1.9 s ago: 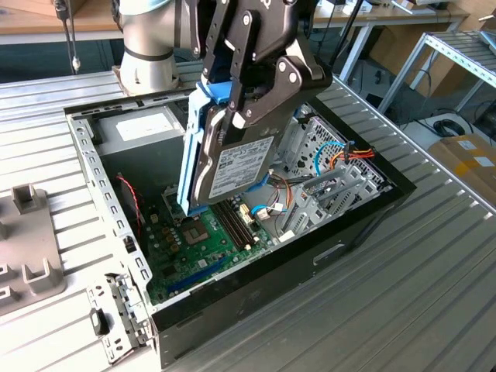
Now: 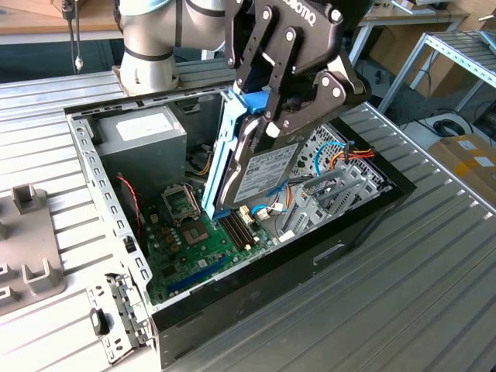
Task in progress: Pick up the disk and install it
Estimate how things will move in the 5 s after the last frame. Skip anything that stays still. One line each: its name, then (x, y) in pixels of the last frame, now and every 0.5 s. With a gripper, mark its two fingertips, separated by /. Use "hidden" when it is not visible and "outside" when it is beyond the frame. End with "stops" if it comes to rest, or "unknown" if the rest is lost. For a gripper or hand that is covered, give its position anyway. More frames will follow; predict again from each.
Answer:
hard disk in blue caddy: (261, 152) (268, 154) (274, 156) (281, 158) (288, 160) (296, 158) (304, 156) (312, 154) (320, 151) (329, 150) (335, 147)
gripper: (254, 130)/(271, 150) (262, 133)/(279, 153) (268, 134)/(285, 155) (277, 134)/(294, 155) (284, 134)/(301, 154) (293, 131)/(310, 151) (301, 129)/(318, 149) (311, 127)/(328, 146) (319, 126)/(335, 144) (329, 124)/(345, 141) (335, 122)/(352, 139)

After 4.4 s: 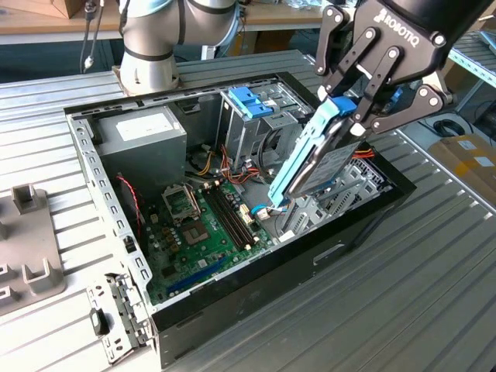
hard disk in blue caddy: (327, 150) (334, 148) (340, 146) (345, 143) (349, 141) (352, 140) (355, 138) stops
gripper: (326, 124)/(343, 142) (334, 122)/(350, 140) (340, 121)/(356, 138) (346, 119)/(362, 136) (351, 117)/(367, 133) (355, 115)/(371, 131) (358, 113)/(373, 128) stops

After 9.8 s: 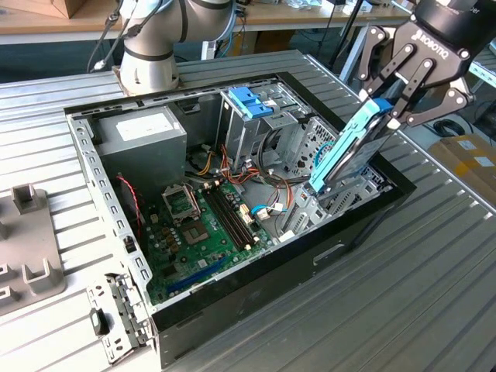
hard disk in blue caddy: (359, 143) (362, 140) (366, 138) (370, 136) (370, 136) (370, 136) (370, 136) (367, 139) (364, 142) (360, 144) (357, 145)
gripper: (363, 120)/(377, 134) (366, 117)/(381, 131) (372, 114)/(387, 128) (376, 112)/(391, 127) (376, 112)/(391, 127) (376, 112)/(391, 127) (375, 113)/(390, 127) (370, 115)/(385, 129) (366, 118)/(381, 133) (364, 121)/(379, 136) (358, 122)/(373, 136)

